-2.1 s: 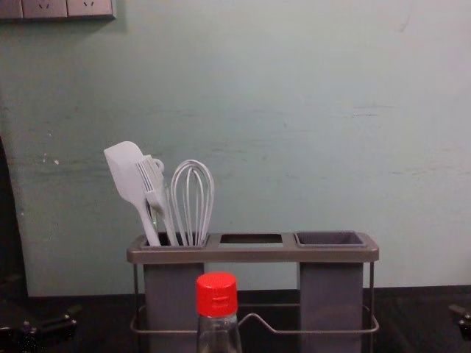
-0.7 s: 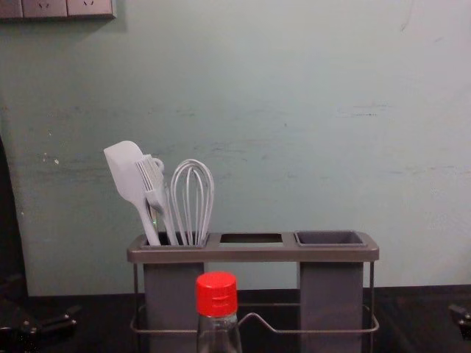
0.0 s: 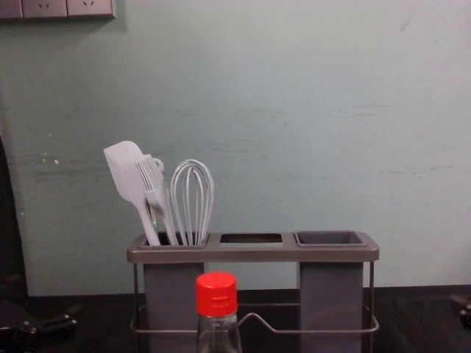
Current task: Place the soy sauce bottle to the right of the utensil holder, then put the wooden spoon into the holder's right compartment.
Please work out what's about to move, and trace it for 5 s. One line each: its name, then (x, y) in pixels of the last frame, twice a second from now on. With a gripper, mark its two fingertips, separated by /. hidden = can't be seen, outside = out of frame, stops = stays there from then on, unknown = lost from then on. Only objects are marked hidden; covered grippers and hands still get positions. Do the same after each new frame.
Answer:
soy sauce bottle with red cap: (219, 331) (219, 331) (219, 331) (219, 331) (219, 331) (219, 331) (219, 331) (217, 332) (217, 330) (221, 324) (320, 295)
robot's right gripper: (457, 305)/outside outside outside (408, 318)/(435, 269) (278, 336)/(314, 285) (205, 333)/(249, 287) (186, 333)/(233, 288) (192, 324)/(227, 291) (203, 315)/(221, 298) (207, 305)/(225, 289) (290, 236)/(305, 225)

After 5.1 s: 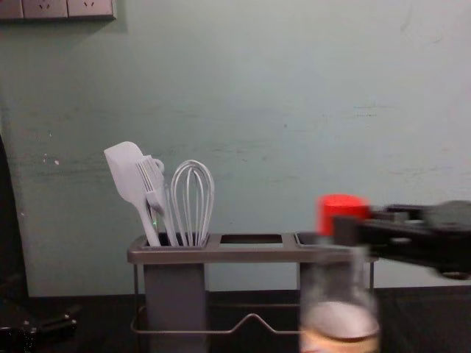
soy sauce bottle with red cap: (341, 288) (451, 304) (463, 291) (446, 289) (427, 292) (408, 296) stops
robot's right gripper: (332, 230)/(346, 220) outside outside (427, 235)/(442, 229) (412, 246)/(427, 241) (404, 247)/(419, 241) (399, 248)/(424, 238) (394, 252)/(432, 236) (401, 237)/(439, 221) (411, 161)/(450, 142) (334, 192)/(375, 170)

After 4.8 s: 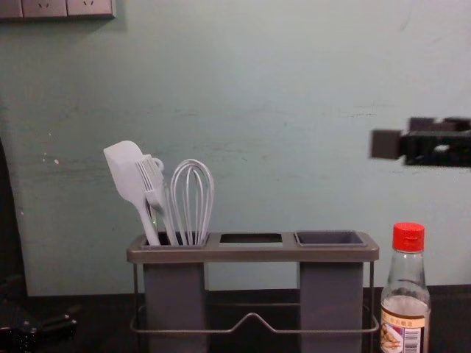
robot's right gripper: (378, 145)/(413, 129) (282, 330)/(331, 290) outside outside outside outside outside outside outside outside (266, 315)/(308, 279)

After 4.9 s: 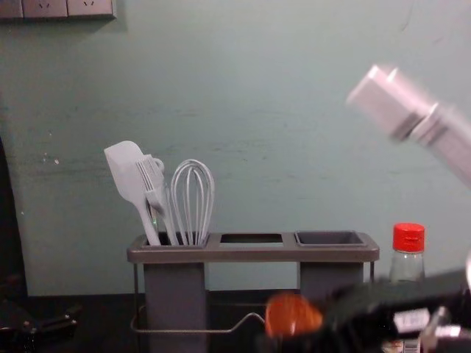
wooden spoon: (305, 338) (366, 204) (341, 120) (303, 122) (287, 145) (294, 159) (305, 155) (321, 164) (328, 201) (325, 218) (324, 230)
robot's right gripper: outside/(306, 321) (279, 123)/(330, 106) (278, 52)/(329, 39) (246, 73)/(291, 57) (231, 104)/(273, 88) (235, 120)/(277, 102) (254, 105)/(299, 88) (283, 106)/(329, 89) (292, 151)/(336, 133) (288, 176)/(332, 158) (288, 190)/(332, 171)

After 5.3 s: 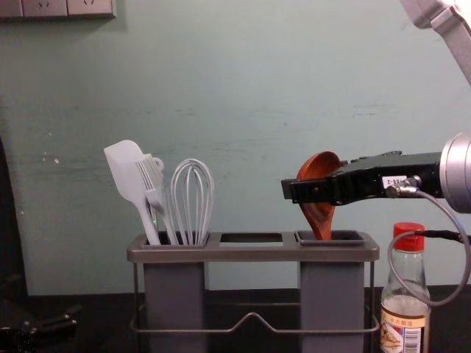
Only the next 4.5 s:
wooden spoon: (324, 232) (316, 235) (307, 235) stops
robot's right gripper: (288, 189)/(333, 171) (285, 190)/(337, 168) (285, 184)/(338, 162) (318, 147)/(378, 125) (396, 172)/(463, 143) outside outside outside outside outside

